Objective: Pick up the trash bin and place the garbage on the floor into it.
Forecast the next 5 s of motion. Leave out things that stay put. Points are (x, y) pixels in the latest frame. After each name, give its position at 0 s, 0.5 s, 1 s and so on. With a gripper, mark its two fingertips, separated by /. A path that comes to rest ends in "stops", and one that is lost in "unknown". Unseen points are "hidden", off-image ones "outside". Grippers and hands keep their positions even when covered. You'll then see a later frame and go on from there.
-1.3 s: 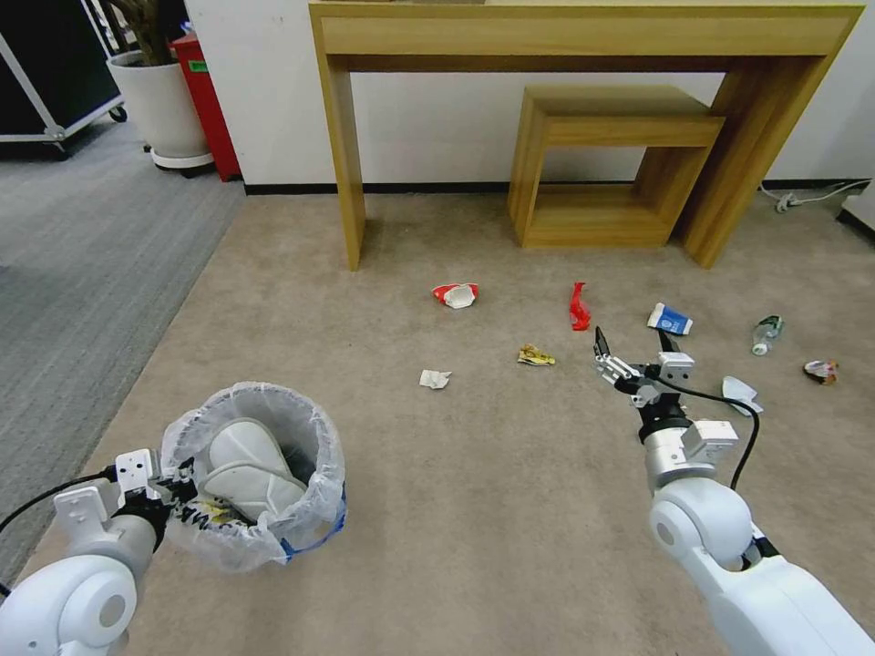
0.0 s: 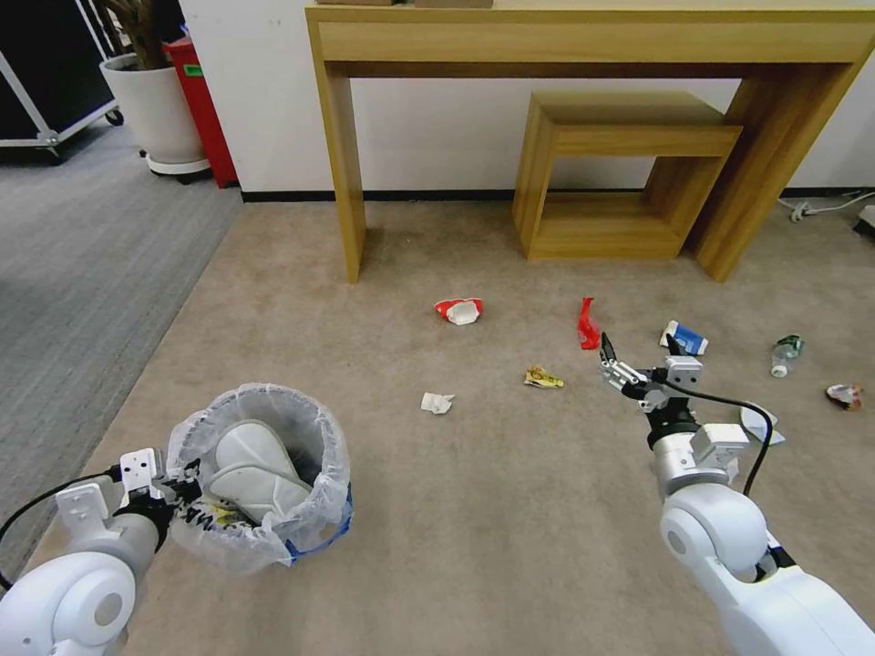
crumpled white paper: (436, 403) (437, 434) (439, 464) (440, 495) (441, 502) (441, 509) stops
yellow wrapper: (543, 379) (550, 406) (557, 433) (565, 461) (567, 467) (570, 474) stops
crushed red paper cup: (459, 312) (462, 330) (464, 349) (466, 368) (467, 373) (467, 377) stops
robot's right gripper: (669, 337)/(605, 335) (667, 337)/(603, 335) (661, 336)/(598, 335) (661, 337)/(598, 335) (644, 341)/(583, 340) (561, 428)/(510, 419) (529, 490)/(480, 482) (492, 516)/(446, 522) (473, 507)/(430, 524) (459, 507)/(417, 527) (451, 507)/(413, 526)

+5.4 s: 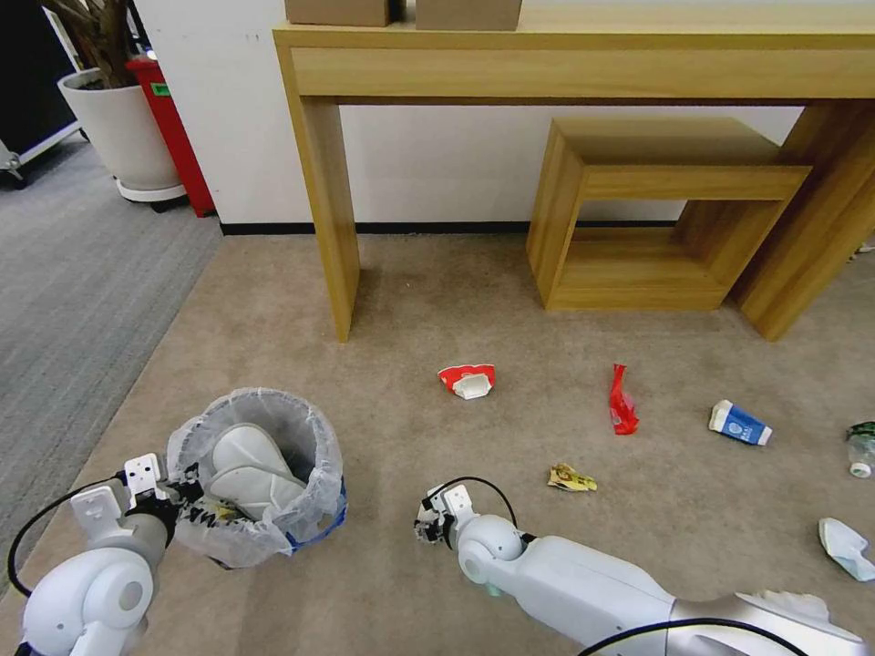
trash bin with plastic liner: (257, 477) (260, 476) (263, 476) (269, 471) (276, 465) (281, 460) (280, 458) (279, 458) (277, 461) stops
crumpled white paper: (439, 514) (446, 508) (453, 503) (409, 465) (354, 419) (305, 389) (288, 419) (289, 441) (307, 483) stops
robot's left gripper: (195, 467)/(196, 467) (201, 465)/(201, 465) (203, 464)/(204, 464) (204, 464)/(205, 464) (217, 458)/(217, 458) (217, 445)/(217, 445) (217, 444)/(218, 444) (215, 445)/(215, 444) (213, 447)/(214, 447) stops
robot's right gripper: (444, 506)/(415, 521) (449, 514)/(431, 523) (442, 516)/(442, 516) (446, 438)/(445, 438) (374, 367)/(373, 367) (303, 395)/(302, 395) (278, 429)/(277, 429) (296, 416)/(275, 434) (300, 400)/(253, 443) (319, 354)/(268, 393) (472, 281)/(424, 291)

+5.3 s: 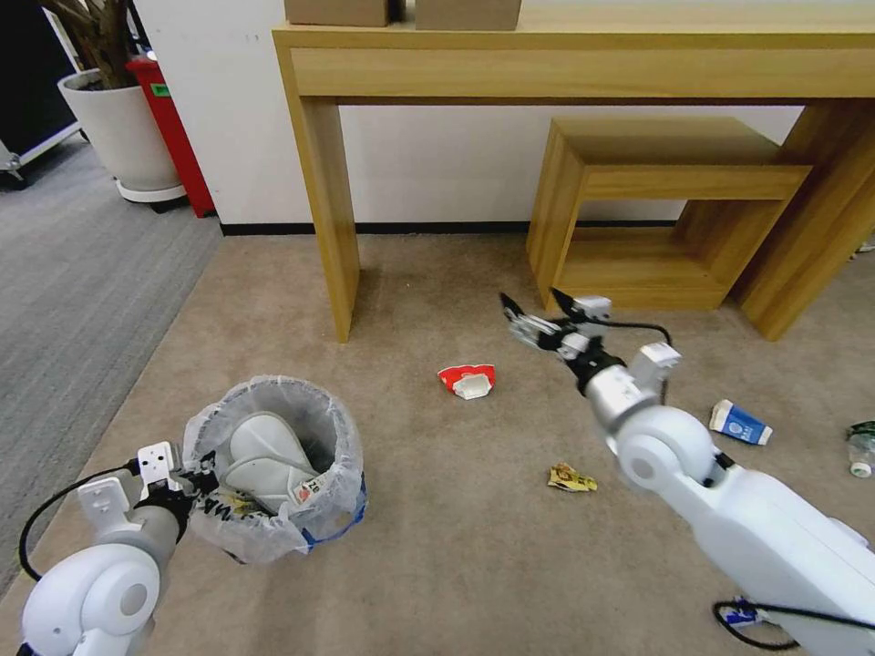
yellow wrapper: (571, 480) (571, 480) (571, 487) (571, 496) (577, 521) (583, 545) (589, 570) stops
crushed red paper cup: (468, 381) (468, 381) (466, 386) (465, 392) (466, 409) (468, 425) (469, 441) stops
robot's right gripper: (561, 293)/(510, 297) (647, 329)/(588, 328) (682, 351)/(618, 349) (685, 358)/(620, 356) (675, 359)/(612, 358) (670, 360)/(607, 359) (665, 361)/(603, 361) (662, 396)/(603, 388) (676, 501)/(616, 478) (696, 570)/(636, 533) (668, 595)/(610, 564)

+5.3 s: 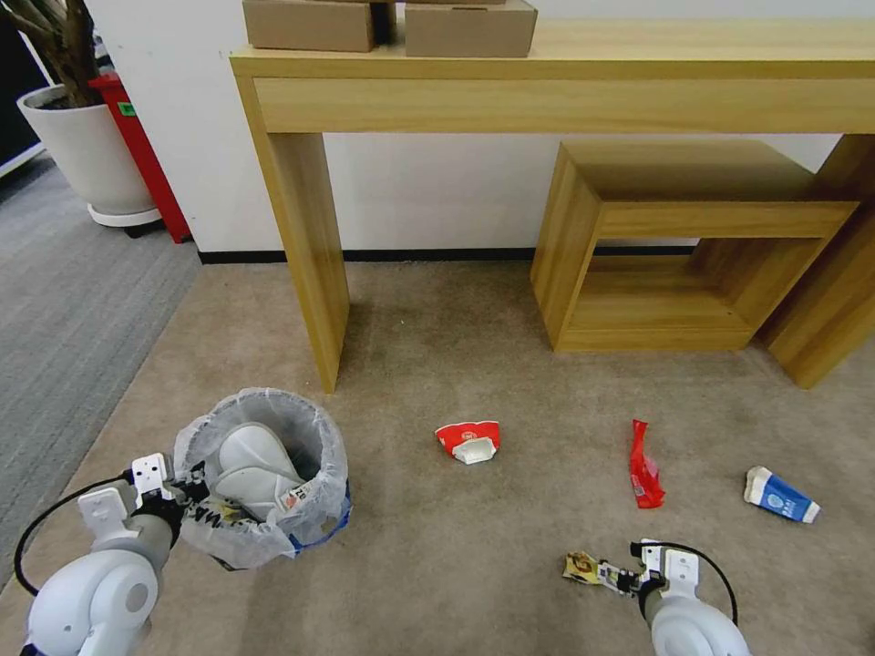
trash bin with plastic liner: (261, 478) (260, 476) (258, 478) (256, 478) (259, 477) (263, 476) (267, 476) (265, 478) (267, 479) (272, 477) (284, 471)
crumpled white paper: (291, 499) (290, 496) (289, 497) (288, 497) (291, 496) (294, 495) (298, 495) (297, 497) (299, 499) (304, 497) (316, 492)
yellow wrapper: (589, 570) (589, 570) (589, 570) (589, 570) (589, 570) (589, 570) (590, 568) (588, 564) (574, 514) (512, 435) (430, 403)
robot's left gripper: (201, 465)/(202, 465) (197, 466)/(198, 466) (197, 468)/(197, 467) (194, 468)/(195, 467) (195, 467)/(196, 466) (201, 466)/(202, 466) (207, 465)/(208, 465) (204, 468)/(205, 468) (206, 469)/(207, 469) (211, 465)/(212, 465) (225, 458)/(225, 458)
robot's right gripper: (660, 573)/(602, 559) (662, 534)/(613, 552) (660, 550)/(618, 576) (629, 551)/(592, 574) (615, 546)/(586, 565) (606, 558)/(591, 568) (602, 562)/(599, 565) (597, 563)/(597, 563) (586, 521)/(586, 522) (514, 431)/(514, 431) (444, 401)/(444, 402)

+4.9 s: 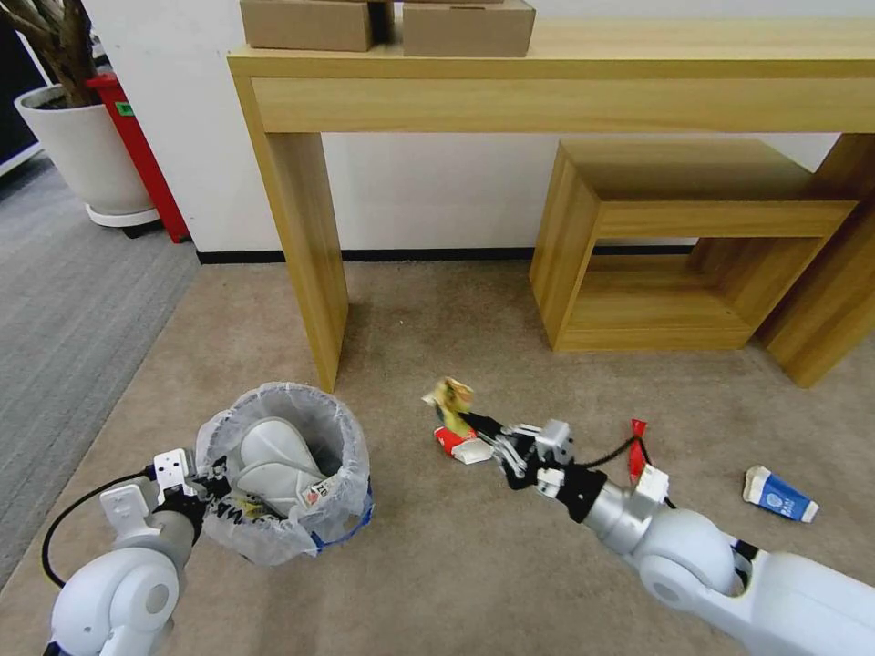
trash bin with plastic liner: (283, 473) (286, 465) (285, 461) (286, 461) (286, 462) (284, 464) (278, 465) (272, 465) stops
crumpled white paper: (316, 493) (319, 486) (319, 482) (320, 481) (320, 482) (317, 484) (312, 486) (306, 486) stops
yellow wrapper: (451, 405) (345, 398) (293, 403) (283, 412) (295, 426) (318, 446) (326, 455) (320, 453) stops
crushed red paper cup: (469, 441) (469, 441) (469, 441) (469, 441) (469, 441) (469, 441) (469, 441) (469, 441) (469, 441) (469, 445) (469, 462)
robot's left gripper: (223, 460)/(224, 460) (228, 452)/(228, 452) (224, 448)/(224, 448) (226, 447)/(226, 447) (226, 447)/(226, 446) (223, 450)/(224, 450) (221, 452)/(221, 451) (208, 452)/(209, 452) stops
robot's right gripper: (467, 415)/(467, 415) (346, 391)/(346, 391) (311, 411)/(311, 411) (305, 417)/(304, 417) (287, 418)/(281, 424) (320, 387)/(289, 415) (435, 306)/(385, 326) (602, 301)/(547, 303) (679, 322)/(616, 320) (678, 340)/(615, 338) (672, 343)/(610, 343)

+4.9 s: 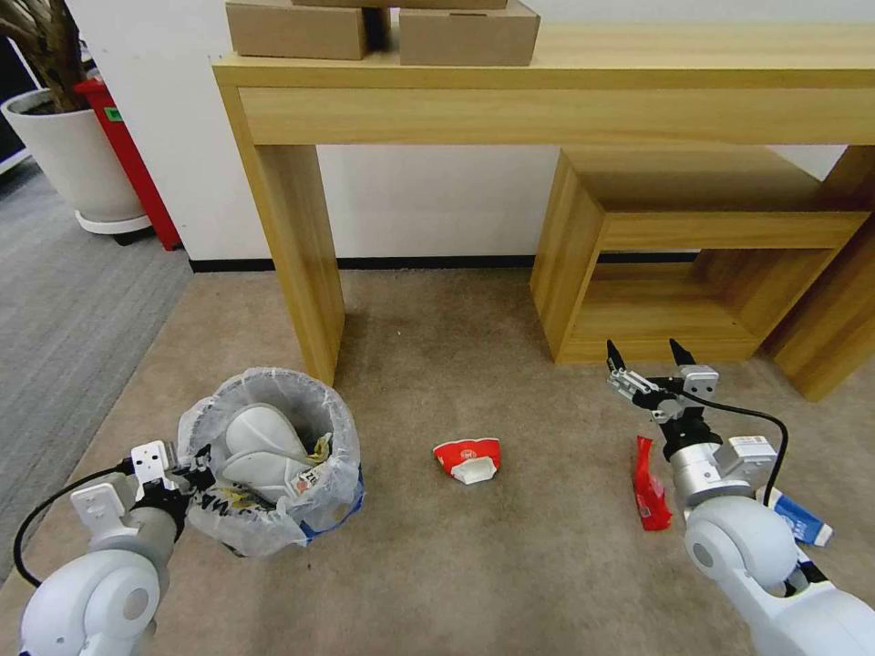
crushed red paper cup: (469, 459) (470, 473) (470, 477) (470, 480) (470, 480) (470, 480) (470, 479) (469, 479) stops
robot's left gripper: (207, 448)/(208, 448) (208, 451)/(208, 451) (205, 452)/(206, 452) (204, 453)/(205, 452) (210, 459)/(210, 459) (209, 462)/(209, 461) (206, 460)/(206, 460) (201, 461)/(202, 461) stops
robot's right gripper: (674, 342)/(611, 342) (666, 344)/(604, 345) (609, 351)/(556, 372) (558, 410)/(540, 463) (527, 422)/(521, 475) (497, 424)/(502, 474) (491, 440)/(499, 488) (468, 452)/(475, 496) (455, 465)/(460, 492) (464, 476)/(465, 485) (465, 479)/(465, 479)

